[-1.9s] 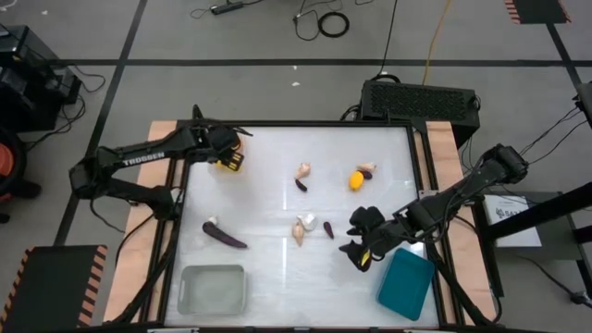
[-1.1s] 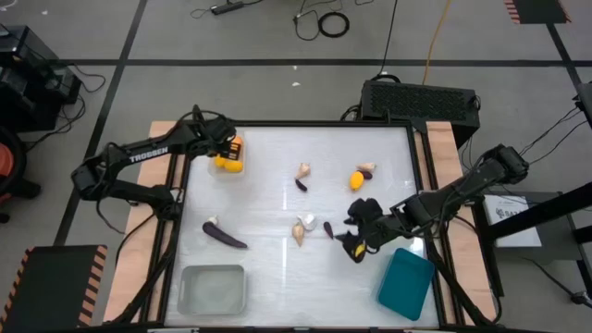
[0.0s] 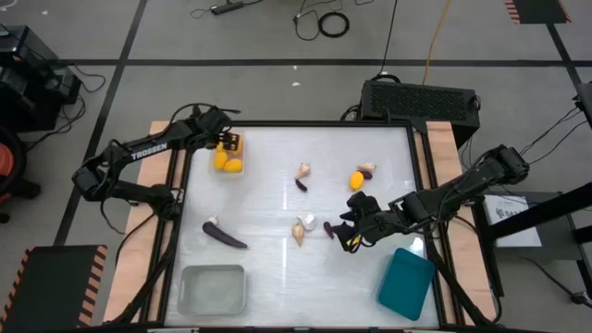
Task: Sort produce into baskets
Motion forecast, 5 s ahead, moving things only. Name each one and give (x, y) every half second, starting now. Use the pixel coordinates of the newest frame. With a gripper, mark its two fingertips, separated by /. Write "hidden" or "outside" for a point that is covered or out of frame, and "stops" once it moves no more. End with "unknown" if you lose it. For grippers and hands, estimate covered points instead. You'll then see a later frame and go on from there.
yellow mango: (356, 180) (356, 180) (356, 180) (356, 180) (356, 180) (356, 180) (356, 179) (354, 178) (354, 177) (349, 170) (315, 155)
robot's left gripper: (213, 138)/(229, 140) (254, 140)/(267, 145) (296, 184)/(305, 195) (343, 193)/(352, 208) (352, 178)/(364, 190) (353, 170)/(365, 182) (359, 175)/(369, 185) (348, 173)/(360, 183) (349, 176)/(360, 187) (347, 181)/(354, 188) (324, 149)/(330, 157)
robot's right gripper: (330, 228)/(340, 217) (328, 220)/(339, 209) (327, 216)/(338, 206) (340, 220)/(350, 210) (348, 209)/(357, 200) (370, 179)/(380, 173) (370, 178)/(380, 172) (369, 182)/(378, 176) (367, 183)/(377, 177) (359, 191)/(369, 183) (359, 187)/(369, 179)

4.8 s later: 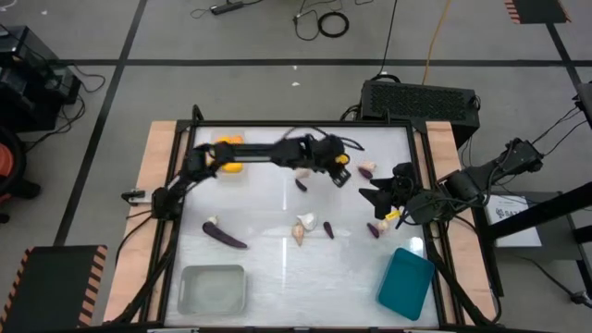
yellow mango: (341, 161) (276, 147) (223, 137) (226, 140) (228, 143) (230, 146) (229, 147) (228, 149) (228, 152) (228, 154) hidden
robot's left gripper: (337, 162)/(344, 169) (278, 130)/(284, 140) (215, 140)/(224, 147) (223, 157)/(232, 161) (223, 154)/(234, 158) (221, 154)/(233, 158) (220, 152)/(232, 155) (218, 149)/(231, 153) (221, 147)/(233, 151) (253, 132)/(263, 136) (282, 151)/(289, 160)
robot's right gripper: (359, 190)/(369, 182) (353, 191)/(364, 182) (336, 183)/(348, 175) (327, 180)/(339, 171) (325, 192)/(336, 182) (326, 197)/(336, 186) (326, 197)/(336, 186) (326, 195)/(336, 184) (326, 194)/(336, 183) (327, 196)/(337, 187) (330, 203)/(340, 194)

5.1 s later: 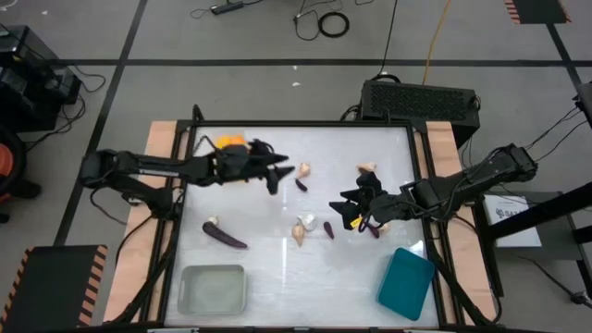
robot's left gripper: (290, 159)/(296, 169) (321, 184)/(325, 199) (326, 198)/(329, 213) (331, 193)/(335, 208) (337, 201)/(341, 214) (330, 203)/(333, 216) (324, 202)/(326, 215) (320, 204)/(320, 218) (312, 212)/(314, 225) (312, 211)/(313, 228) (308, 210)/(312, 231)
robot's right gripper: (330, 203)/(340, 194) (332, 212)/(341, 202) (345, 226)/(355, 215) (355, 229)/(367, 218) (362, 230)/(374, 218) (374, 233)/(386, 221) (383, 244)/(396, 232) (382, 251)/(395, 240) (378, 250)/(391, 240) (372, 244)/(385, 233) (362, 231)/(374, 219)

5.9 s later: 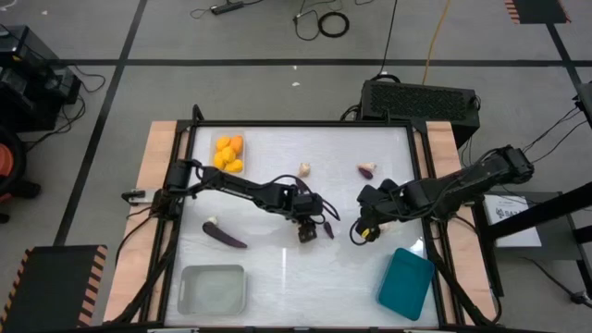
robot's left gripper: (310, 213)/(314, 226) (315, 207)/(321, 215) (260, 222)/(264, 234) (218, 259)/(221, 273) (213, 284)/(217, 297) (213, 273)/(223, 284) (214, 301)/(232, 310) (219, 219)/(232, 230) (204, 197)/(223, 201) (212, 208)/(230, 209) (206, 217)/(224, 224)
robot's right gripper: (359, 219)/(368, 204) (362, 223)/(367, 206) (343, 228)/(350, 213) (318, 228)/(325, 215) (319, 224)/(325, 211) (348, 194)/(352, 178) (348, 175)/(350, 158) (332, 164)/(341, 153) (334, 178)/(340, 166) stops

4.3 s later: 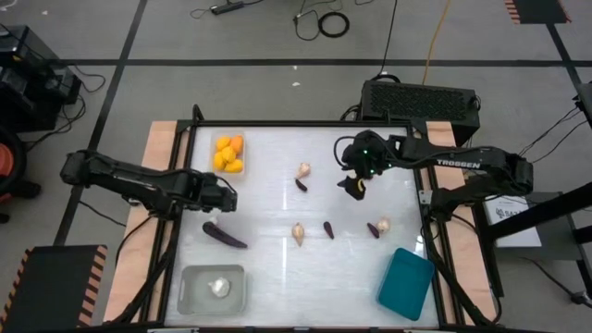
small white garlic bulb: (213, 220) (213, 220) hidden hidden hidden hidden hidden hidden (204, 279) stops
robot's left gripper: (210, 205)/(229, 206) (208, 212)/(226, 218) (207, 218)/(224, 226) (210, 221)/(220, 225) (218, 222)/(226, 225) (242, 233)/(248, 238) (215, 274)/(218, 283) (207, 276)/(212, 286) (219, 268)/(229, 280) (258, 233)/(266, 245) (263, 224)/(270, 236)
robot's right gripper: (337, 184)/(341, 170) (334, 181)/(339, 168) (334, 181)/(340, 169) (334, 184)/(340, 171) (333, 184)/(339, 171) (331, 184)/(338, 172) (329, 181)/(337, 169) (325, 178)/(331, 166) (343, 159)/(354, 150) (364, 159)/(377, 152) (365, 167)/(377, 160)

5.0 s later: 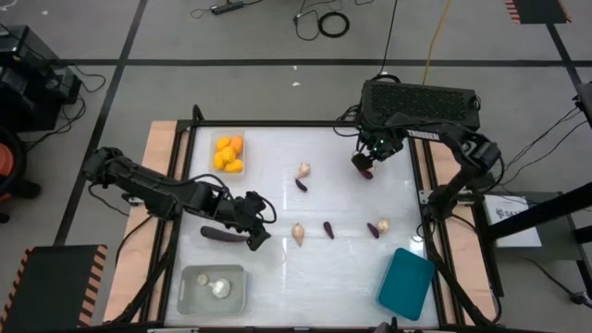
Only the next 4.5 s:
beige garlic bulb: (365, 165) (364, 164) (358, 153) (319, 188) (279, 222) (257, 245) (234, 267) (228, 275) (235, 284) (235, 284)
robot's left gripper: (263, 224)/(270, 236) (263, 220)/(271, 232) (265, 210)/(272, 223) (249, 194)/(256, 207) (238, 183)/(244, 199) (232, 169)/(240, 185) (231, 169)/(240, 184) (228, 170)/(237, 185) (226, 175)/(235, 190) (217, 173)/(227, 187)
robot's right gripper: (365, 167)/(377, 160) (367, 169)/(374, 164) (361, 159)/(366, 156) (314, 191)/(316, 187) (275, 225)/(274, 219) (243, 245)/(241, 239) (229, 275)/(224, 271) (226, 280)/(218, 272) (224, 265)/(217, 258) (239, 248)/(236, 247)

